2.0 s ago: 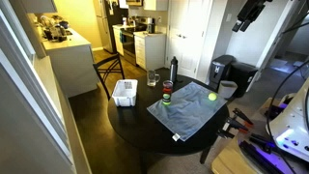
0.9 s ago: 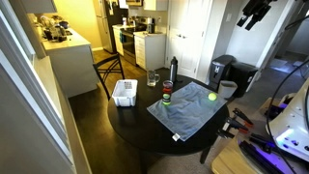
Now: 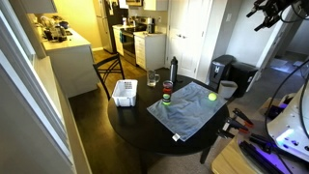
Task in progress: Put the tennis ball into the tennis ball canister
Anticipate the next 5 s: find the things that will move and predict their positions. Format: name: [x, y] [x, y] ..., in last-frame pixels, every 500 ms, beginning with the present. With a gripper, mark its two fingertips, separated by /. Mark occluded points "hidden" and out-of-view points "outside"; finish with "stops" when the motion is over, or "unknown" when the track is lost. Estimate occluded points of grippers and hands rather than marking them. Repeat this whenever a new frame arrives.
gripper: [255, 31]/[247, 18] [251, 36]/[243, 24] [254, 43]/[245, 32] [252, 47]/[244, 37] [252, 47]/[244, 37] [243, 47]/[236, 37] [232, 57]/[225, 49] [228, 67]/[220, 60] [221, 72]/[213, 65] [219, 81]/[210, 75] [220, 86]/[210, 81]

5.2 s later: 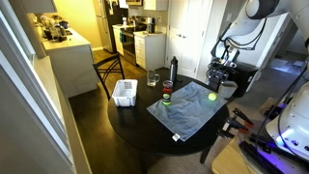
yellow tennis ball: [212, 97] [212, 97] [212, 97] [212, 97] [212, 97] [212, 96] [208, 93] [203, 88] [196, 82] [185, 75] [176, 72]
gripper: [219, 85]/[210, 81] [219, 85]/[210, 81] [218, 86]/[208, 82] [219, 92]/[208, 90] [218, 94]/[208, 93] [216, 97]/[207, 96] [214, 98]/[208, 97] [211, 93]/[205, 91] [199, 84]/[193, 82] [188, 77]/[182, 75] [177, 73]/[171, 72]

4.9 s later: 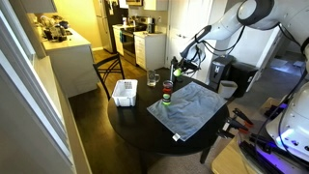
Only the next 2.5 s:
yellow tennis ball: [177, 72] [171, 72] [171, 75] [170, 78] [168, 84] [167, 94]
gripper: [179, 74]/[174, 72] [173, 73]/[167, 72] [172, 75]/[167, 73] [172, 79]/[166, 78] stops

